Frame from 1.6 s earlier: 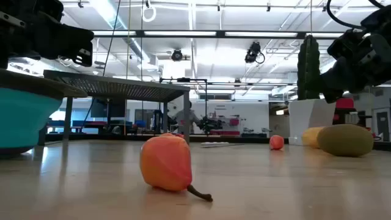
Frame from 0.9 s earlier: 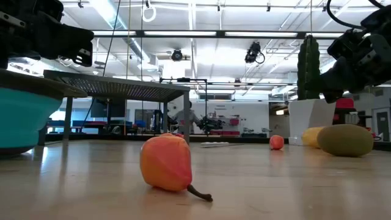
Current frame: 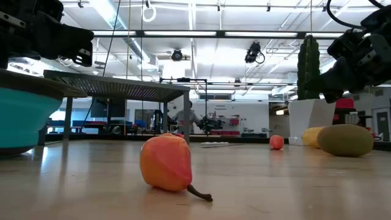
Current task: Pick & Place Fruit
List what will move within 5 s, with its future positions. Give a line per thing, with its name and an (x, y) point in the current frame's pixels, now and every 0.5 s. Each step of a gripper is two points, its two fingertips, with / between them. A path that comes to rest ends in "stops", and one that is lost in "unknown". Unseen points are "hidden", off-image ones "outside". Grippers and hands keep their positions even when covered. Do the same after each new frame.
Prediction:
robot's left gripper: (95, 37)/(93, 36) (95, 37)/(93, 36) (95, 37)/(93, 36) (95, 37)/(93, 36) (96, 29)/(95, 28) (106, 32)/(104, 30) (105, 31)/(104, 29) (107, 13)/(106, 11) (56, 9)/outside outside outside
robot's right gripper: (304, 88)/(303, 89) (304, 88)/(303, 89) (304, 88)/(303, 89) (304, 88)/(303, 89) (302, 82)/(302, 83) (300, 78)/(300, 79) (300, 74)/(299, 74) (300, 74)/(299, 75) (300, 74)/(299, 74) (299, 70)/(298, 71) (298, 67)/(298, 68)

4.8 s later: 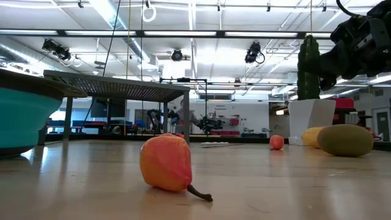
teal colander: (6, 112) (7, 112) (7, 112) (10, 113) (8, 111) (14, 75) (55, 42) (96, 19) (103, 28) (110, 37) (105, 52)
robot's left gripper: outside outside outside outside outside outside outside outside outside (110, 25)/(109, 24) (100, 49)/(99, 49)

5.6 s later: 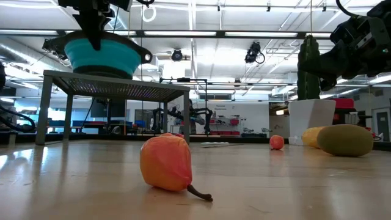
teal colander: (100, 56) (99, 56) (98, 57) (96, 57) (94, 57) (93, 57) stops
robot's left gripper: (99, 51)/(98, 51) (98, 52)/(97, 52) (95, 52)/(95, 52) (102, 51)/(101, 50) (99, 56)/(98, 56) (100, 56)/(100, 57) (102, 56)/(102, 56) (102, 56)/(102, 57) (101, 59)/(101, 59) stops

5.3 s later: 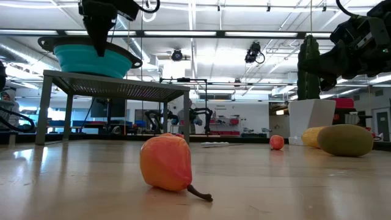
robot's left gripper: (101, 55)/(103, 57) (126, 31)/(130, 27) outside (179, 30)/(180, 20) (171, 92)/(169, 94) (172, 124)/(173, 127) (172, 138)/(175, 141) (166, 147)/(169, 150) (173, 143)/(176, 144) (176, 141)/(180, 141) (167, 147)/(172, 148)

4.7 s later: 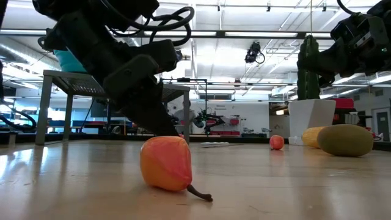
robot's left gripper: (177, 140)/(180, 140) (175, 140)/(179, 141) (175, 141)/(178, 143) (175, 139)/(179, 141) (175, 139)/(180, 141) (180, 152)/(185, 158) (174, 158)/(178, 164) (166, 165)/(170, 171) (165, 162)/(169, 167) (165, 163)/(167, 166) (159, 111)/(161, 109)

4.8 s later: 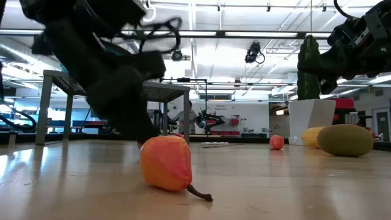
small orange fruit: (147, 139) (139, 88) (131, 37) hidden hidden hidden hidden hidden hidden hidden hidden
robot's left gripper: (163, 145)/(165, 146) (153, 60)/(157, 55) (137, 32)/(142, 31) (125, 29)/(131, 30) (114, 43)/(121, 44) (114, 50)/(124, 49) (135, 27)/(143, 22) (148, 53)/(151, 44) (141, 60)/(134, 39) (156, 90)/(148, 72) (164, 110)/(153, 90)

